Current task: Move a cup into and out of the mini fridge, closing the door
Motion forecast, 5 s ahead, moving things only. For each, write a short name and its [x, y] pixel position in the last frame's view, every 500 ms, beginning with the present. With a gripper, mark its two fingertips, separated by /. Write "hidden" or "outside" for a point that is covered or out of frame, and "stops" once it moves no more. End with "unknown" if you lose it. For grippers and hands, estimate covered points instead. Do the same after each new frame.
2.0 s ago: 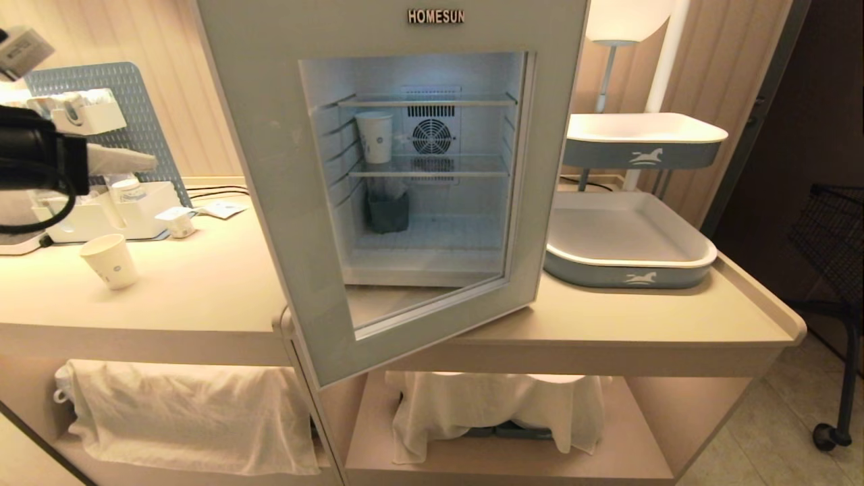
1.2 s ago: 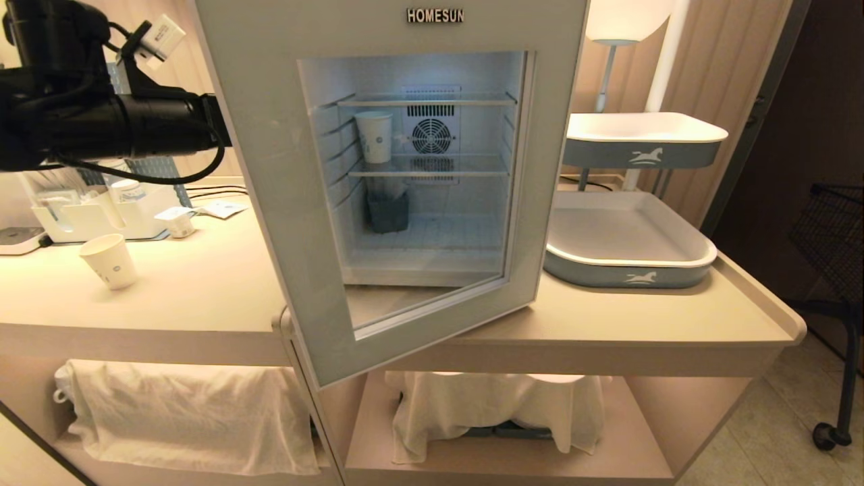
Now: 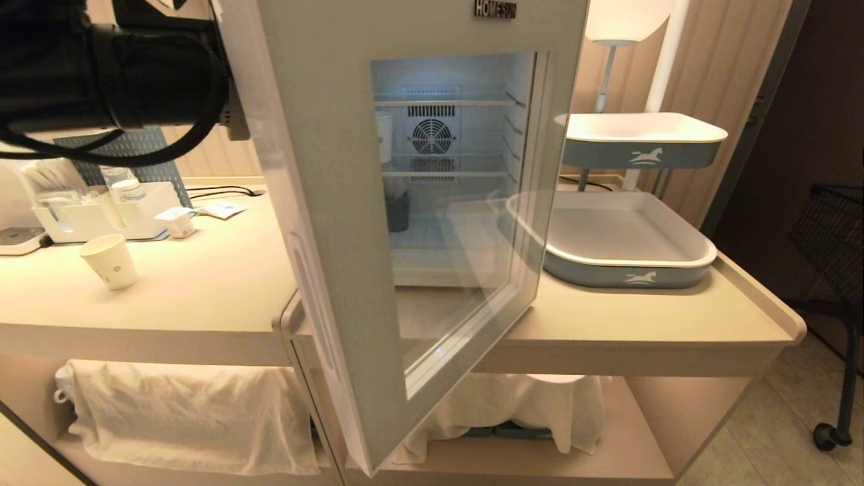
mini fridge glass door: [427, 189] [499, 224] [689, 246] [696, 238] [704, 230] [710, 224] [710, 224] [709, 223] [693, 209] [677, 195] [663, 186]
white paper cup with blue print: [111, 262] [111, 262] [111, 262] [111, 262] [111, 262] [111, 262] [111, 262] [111, 261] [124, 252] [136, 243] [140, 238]
robot's left gripper: [346, 75]/[347, 72] [489, 36]/[492, 31] [563, 20]/[570, 13] [357, 92]/[360, 90] [165, 275]/[167, 276] outside outside stops

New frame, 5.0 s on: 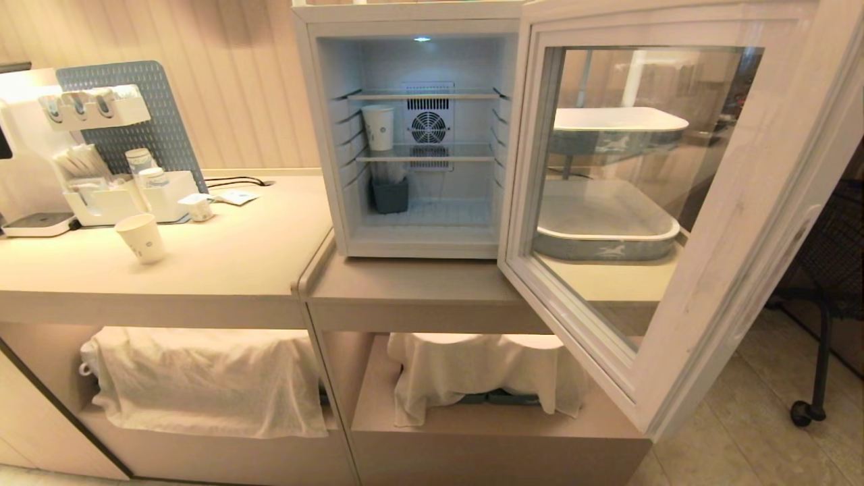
mini fridge glass door: [663, 186] [702, 186] [745, 181] [784, 178] [821, 176] [833, 173] [838, 193] [846, 224] hidden hidden hidden
white paper cup with blue print: [140, 238] [173, 238] [216, 238] [259, 236] [302, 236] [344, 235] [388, 234] [432, 234] [473, 232] [513, 231] [527, 242]

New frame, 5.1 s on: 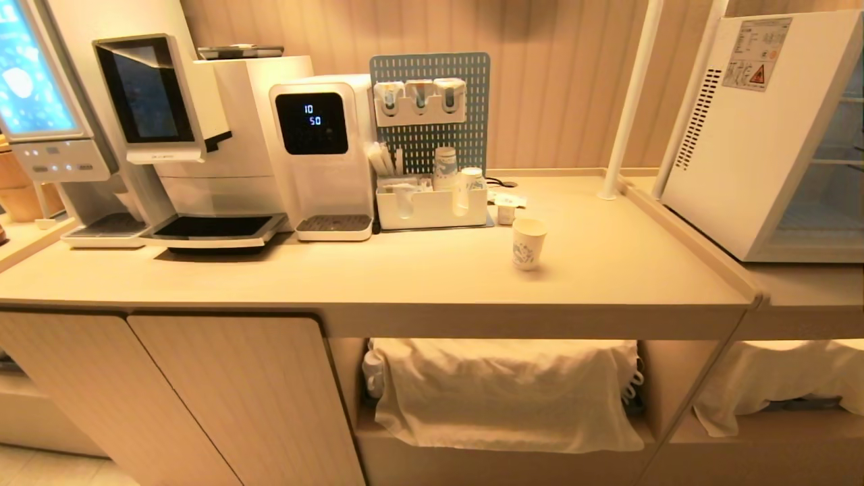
white paper cup with blue print: [528, 244] [543, 268] stops
robot's right gripper: outside outside outside outside [788, 305]/[791, 305] [626, 228]/[628, 228] [573, 277]/[575, 277] [578, 267]/[580, 267] [555, 258]/[586, 255] [538, 244]/[579, 240] [526, 248]/[569, 245]

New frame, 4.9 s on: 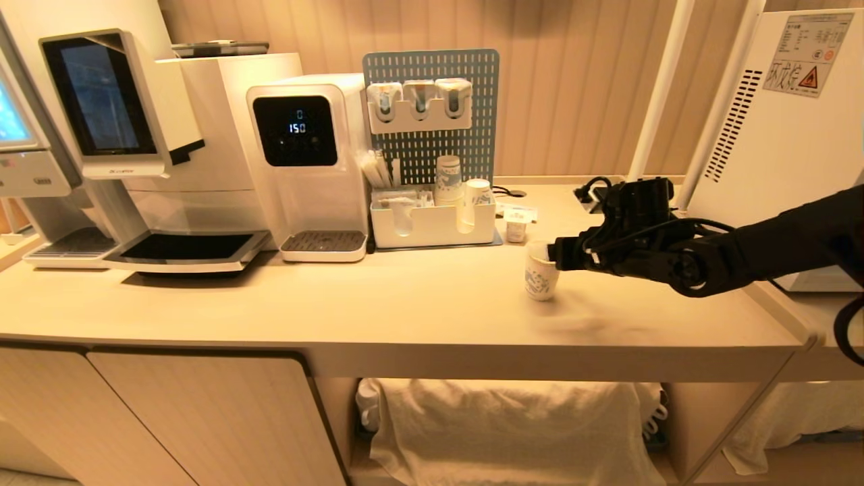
robot's right gripper: [527, 247]/[570, 243] [521, 251]/[565, 247] [537, 244]/[550, 243] [544, 232]/[546, 232] [541, 227]/[559, 225] [539, 235]/[575, 232] [549, 253]/[595, 248] [549, 290]/[602, 281] [547, 284]/[603, 276] [526, 271]/[577, 265] [513, 265]/[562, 259]

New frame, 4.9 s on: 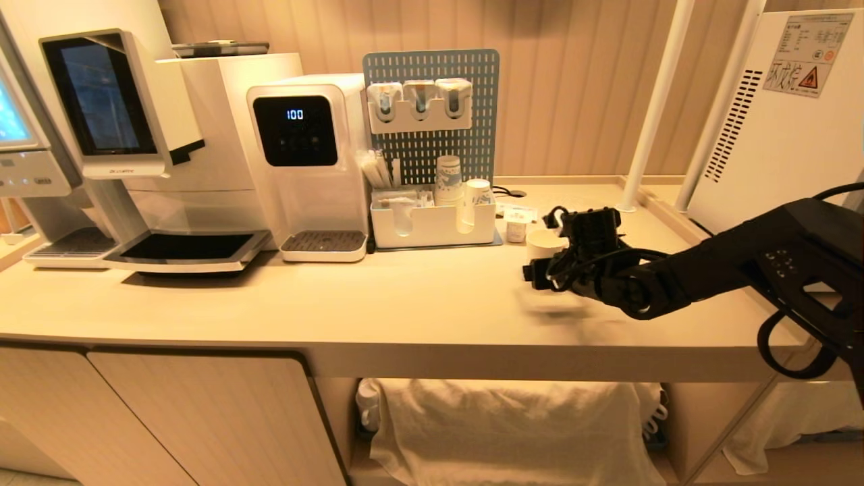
white paper cup with blue print: [545, 257] [556, 252] [558, 250] [586, 248] [681, 270] [831, 365] hidden hidden hidden hidden hidden
robot's right gripper: [514, 266]/[562, 260] [531, 256]/[564, 251] [538, 254]/[562, 250] [557, 255]/[582, 250] [636, 275]/[668, 268] [819, 367]/outside outside outside stops

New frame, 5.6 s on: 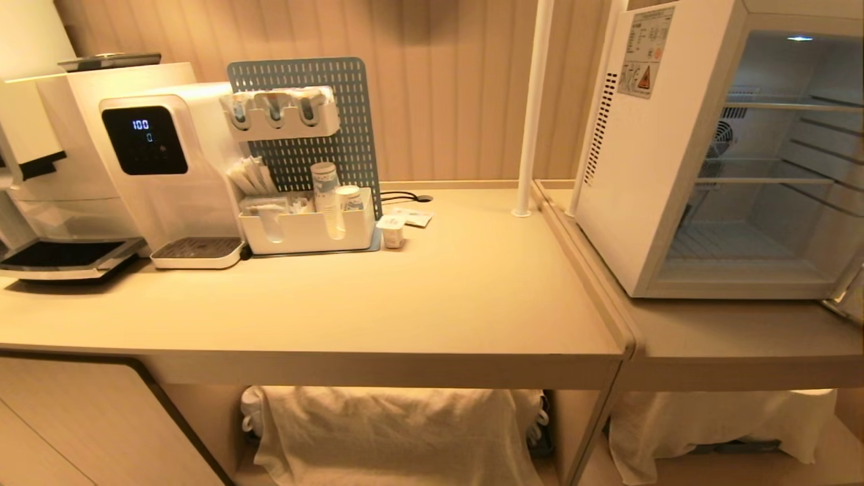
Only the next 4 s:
mini fridge glass door: [855, 292] [836, 275] [822, 261] [814, 258] [819, 278] [824, 295] stops
robot's right gripper: outside outside outside outside outside outside outside outside [804, 397]/[834, 400]

